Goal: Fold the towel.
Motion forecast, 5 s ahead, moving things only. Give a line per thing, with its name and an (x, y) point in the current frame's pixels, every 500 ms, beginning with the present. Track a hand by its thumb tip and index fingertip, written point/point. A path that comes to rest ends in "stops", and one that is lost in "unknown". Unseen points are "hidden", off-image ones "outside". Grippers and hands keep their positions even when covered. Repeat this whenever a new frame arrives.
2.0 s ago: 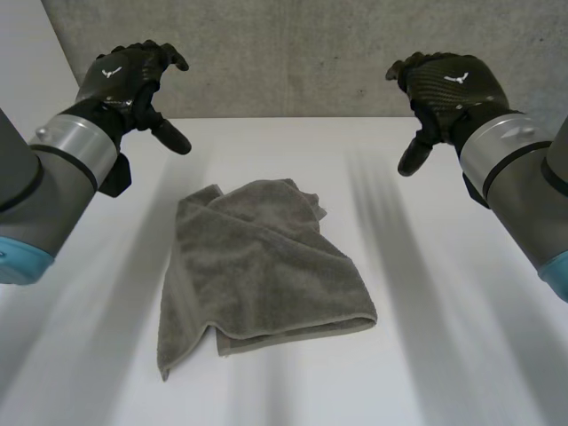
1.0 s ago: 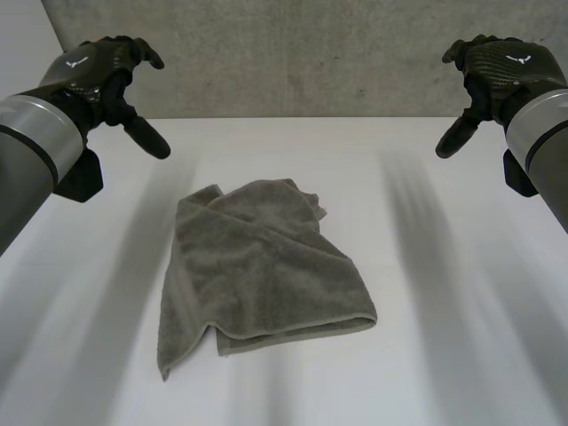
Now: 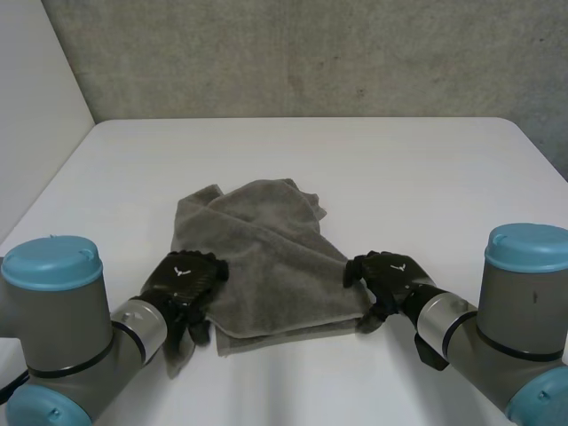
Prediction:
gray towel: (259, 269) (266, 264) (266, 231) (258, 173) (261, 198) (280, 224) (283, 228) (275, 225) (271, 225) (276, 207) (285, 176)
left hand: (203, 342)/(224, 277) (199, 267)/(215, 229) (174, 169)/(189, 147) (129, 79)/(146, 57) (131, 152)/(142, 132) (129, 197)/(138, 176) (119, 198)/(127, 181) (116, 172)/(124, 155) (117, 162)/(124, 146) (102, 140)/(110, 118) (75, 99)/(85, 67)
right hand: (362, 329)/(347, 284) (355, 315)/(339, 284) (360, 253)/(342, 229) (377, 158)/(356, 130) (375, 217)/(345, 178) (394, 261)/(367, 226) (430, 246)/(406, 203) (412, 272)/(396, 217) (388, 290)/(378, 240) (416, 232)/(406, 193) (473, 133)/(463, 102)

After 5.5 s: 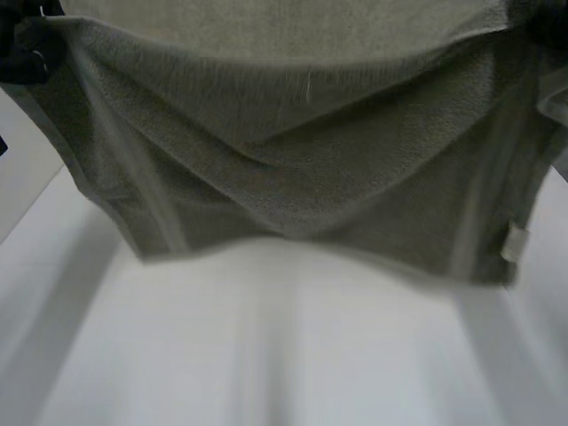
gray towel: (295, 146) (295, 160) (295, 174) (297, 183) (301, 185) (304, 186) (304, 187) (304, 187) (304, 187) (304, 187) (304, 194)
left hand: (49, 58)/(60, 16) (94, 106)/(103, 73) (138, 155)/(146, 131) (163, 185)/(170, 167) (158, 187)/(164, 170) (155, 188)/(160, 173) (155, 190)/(160, 175) (155, 191)/(161, 176) (156, 191)/(161, 177) (156, 192)/(162, 178) (142, 189)/(148, 174)
right hand: (531, 34)/(519, 11) (486, 102)/(470, 74) (441, 170)/(422, 138) (419, 214)/(398, 177) (431, 220)/(412, 182) (439, 228)/(421, 189) (430, 243)/(412, 206) (428, 253)/(411, 213) (427, 249)/(417, 211) (422, 244)/(416, 213) (438, 237)/(428, 207)

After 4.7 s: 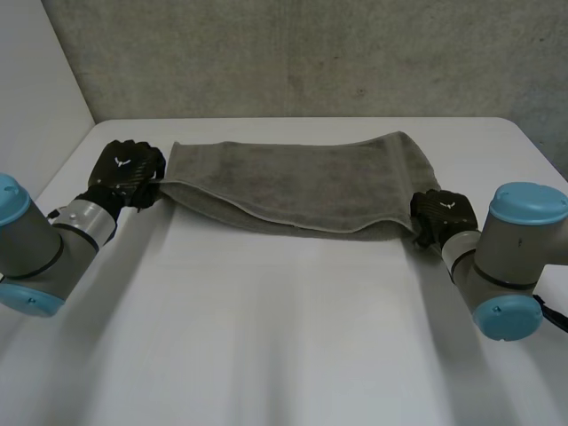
gray towel: (304, 187) (304, 198) (301, 209) (297, 218) (301, 218) (301, 222) (301, 222) (319, 223) (384, 230) (344, 233) (331, 234)
left hand: (156, 192)/(162, 178) (132, 187)/(139, 171) (122, 183)/(131, 165) (138, 181)/(147, 163) (156, 181)/(164, 154) (147, 178)/(151, 114) (148, 213)/(151, 144) (148, 218)/(150, 150) (149, 219)/(151, 151) (153, 222)/(155, 154) (162, 227)/(167, 158)
right hand: (419, 244)/(414, 216) (450, 232)/(438, 201) (461, 218)/(445, 187) (444, 200)/(429, 174) (434, 186)/(420, 157) (446, 184)/(432, 115) (459, 263)/(435, 205) (461, 251)/(446, 222) outside (318, 213)/(290, 172) (351, 228)/(331, 192)

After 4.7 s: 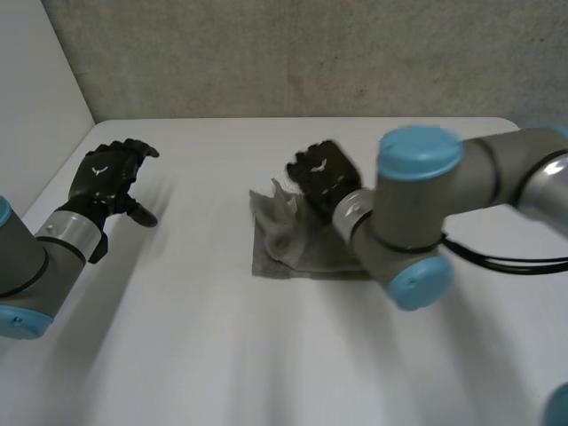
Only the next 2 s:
gray towel: (328, 233) (332, 234) (332, 235) (316, 234) (299, 234)
left hand: (154, 224)/(157, 155) (168, 229)/(173, 159) (185, 234)/(192, 163) (217, 239)/(227, 169) (250, 244)/(262, 174)
right hand: (318, 213)/(290, 172) (374, 239)/(358, 206) (413, 259)/(405, 229) (382, 258)/(368, 211) (351, 256)/(332, 193)

